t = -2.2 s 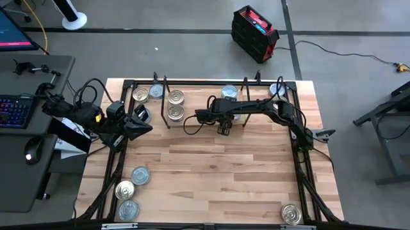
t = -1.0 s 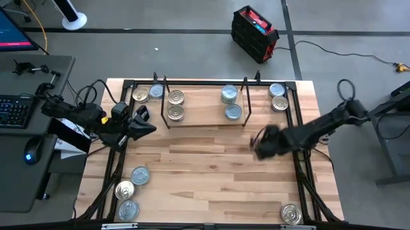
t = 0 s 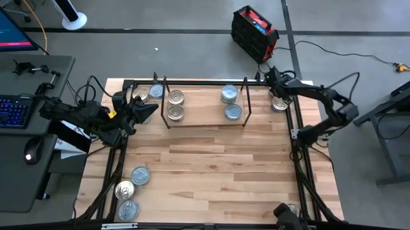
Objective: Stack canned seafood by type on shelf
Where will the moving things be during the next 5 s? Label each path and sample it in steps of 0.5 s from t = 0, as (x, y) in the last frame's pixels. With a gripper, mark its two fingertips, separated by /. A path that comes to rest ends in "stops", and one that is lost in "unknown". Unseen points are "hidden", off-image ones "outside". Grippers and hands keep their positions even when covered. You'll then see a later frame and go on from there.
blue-grey seafood can: hidden hidden hidden (276, 104) (278, 116) (282, 129) (282, 139) (269, 149) (257, 160) (244, 171) (208, 162)
gold pull-tab can: (279, 104) (280, 105) (280, 107) (282, 117) (283, 129) (285, 143) (284, 152) (286, 158) (287, 165) (288, 171) (288, 171)
blue-grey seafood can: (229, 94) (229, 94) (229, 94) (229, 94) (229, 94) (229, 94) (228, 97) (228, 99) (227, 101) stops
blue-grey seafood can: (233, 112) (233, 112) (233, 112) (233, 112) (233, 112) (233, 113) (231, 116) (229, 118) (228, 120) stops
robot's left gripper: (158, 105)/(158, 105) (158, 105)/(158, 105) (159, 107)/(159, 107) (159, 107)/(159, 107) (159, 107)/(159, 107) (159, 108)/(159, 108) (159, 108)/(159, 108) (159, 108)/(159, 108) (159, 108)/(159, 108) (160, 111)/(160, 111) (183, 137)/(183, 137)
robot's right gripper: (276, 91)/(276, 91) (277, 93)/(277, 93) (269, 101)/(269, 101) (274, 111)/(274, 111) (277, 121)/(277, 121) (284, 133)/(284, 133) (282, 140)/(282, 140) (282, 151)/(282, 151) (275, 162)/(275, 162) (248, 171)/(248, 171) (210, 158)/(210, 158)

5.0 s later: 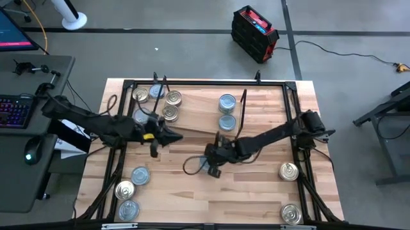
robot's left gripper: (183, 137)/(183, 137) (195, 157)/(195, 157) (201, 161)/(201, 161) (200, 162)/(200, 162) (199, 163)/(199, 163) (198, 163)/(198, 163) (187, 162)/(187, 162) (179, 171)/(179, 171) (173, 168)/(173, 168) (169, 164)/(169, 164) (158, 139)/(158, 139)
robot's right gripper: (210, 158)/(210, 158) (226, 177)/(226, 177) (222, 162)/(222, 162) (215, 160)/(215, 160) (206, 160)/(206, 160) (201, 162)/(201, 162) (211, 163)/(206, 153) (209, 161)/(198, 152) (211, 164)/(200, 157) (207, 162)/(202, 159) (215, 131)/(215, 126)

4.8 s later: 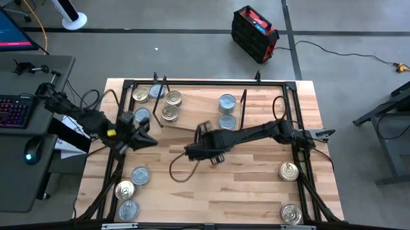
blue-grey seafood can: hidden hidden (218, 144) hidden hidden hidden hidden hidden hidden (234, 118) (234, 118)
robot's left gripper: (158, 143)/(158, 143) (161, 141)/(161, 141) (161, 138)/(161, 138) (162, 133)/(162, 133) (162, 131)/(162, 131) (162, 131)/(162, 131) (162, 132)/(162, 132) (162, 132)/(162, 132) (162, 132)/(162, 132) (175, 141)/(175, 141) (178, 151)/(178, 151)
robot's right gripper: (209, 143)/(207, 138) (221, 130)/(222, 125) (226, 121)/(227, 117) (233, 123)/(234, 119) (230, 117)/(231, 113) (232, 118)/(234, 111) (232, 124)/(235, 117) (232, 127)/(235, 117) (226, 128)/(231, 115) (235, 175)/(235, 160) (261, 199)/(265, 187)

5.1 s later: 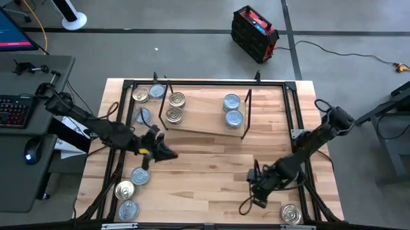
blue-grey seafood can: (140, 176) hidden hidden (171, 167) (178, 163) (179, 166) (181, 167) (199, 174) (202, 178) (201, 180) (199, 181)
robot's left gripper: (178, 157)/(178, 157) (146, 185)/(146, 185) (138, 176)/(138, 176) (179, 169)/(179, 169) (189, 166)/(189, 166) (165, 160)/(165, 160) (173, 164)/(173, 164) (193, 166)/(193, 166) (189, 170)/(189, 170) (196, 181)/(196, 181) (192, 181)/(192, 181)
robot's right gripper: (255, 197)/(258, 187) (238, 180)/(238, 180) (235, 178)/(235, 178) (244, 188)/(244, 188) (233, 183)/(233, 183) (207, 163)/(207, 163) (203, 162)/(203, 162) (207, 171)/(207, 171) (213, 179)/(213, 179) (211, 179)/(211, 179) (199, 182)/(199, 182)

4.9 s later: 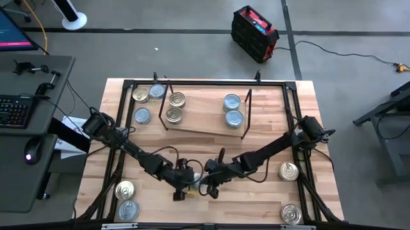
blue-grey seafood can: (199, 181) hidden hidden (195, 164) (195, 167) hidden hidden hidden hidden (199, 146) hidden
robot's left gripper: (192, 182)/(192, 182) (192, 182)/(192, 182) (171, 161)/(171, 161) (159, 149)/(159, 149) (159, 149)/(159, 149) (159, 149)/(159, 149) (159, 149)/(159, 149) (159, 149)/(159, 149) (159, 149)/(159, 149) (159, 149)/(159, 149) (163, 146)/(163, 146)
robot's right gripper: (201, 182)/(201, 182) (203, 178)/(203, 178) (186, 161)/(188, 157) (174, 164)/(181, 155) (171, 163)/(180, 156) (194, 163)/(205, 161) (190, 162)/(201, 161) (191, 160)/(202, 159) (190, 164)/(201, 162) (200, 159)/(204, 158) (239, 99)/(244, 98)

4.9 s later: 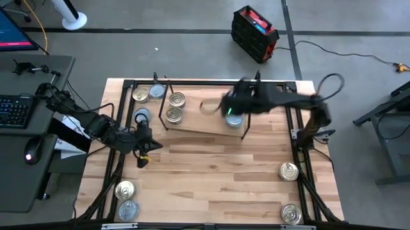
blue-grey seafood can: hidden (246, 72) (236, 76) (233, 85) (233, 90) (233, 96) (234, 99) (232, 96) stops
robot's left gripper: (162, 146)/(162, 146) (171, 139)/(171, 139) (172, 133)/(172, 133) (172, 133)/(172, 133) (172, 133)/(172, 133) (172, 134)/(172, 134) (172, 137)/(172, 137) stops
robot's right gripper: (234, 106)/(239, 105) (248, 69)/(251, 69) (235, 77)/(236, 77) (233, 83)/(233, 82) (231, 82)/(231, 83) (234, 93)/(235, 93) (234, 100)/(235, 100) (232, 98)/(233, 97) (229, 98)/(231, 96) stops

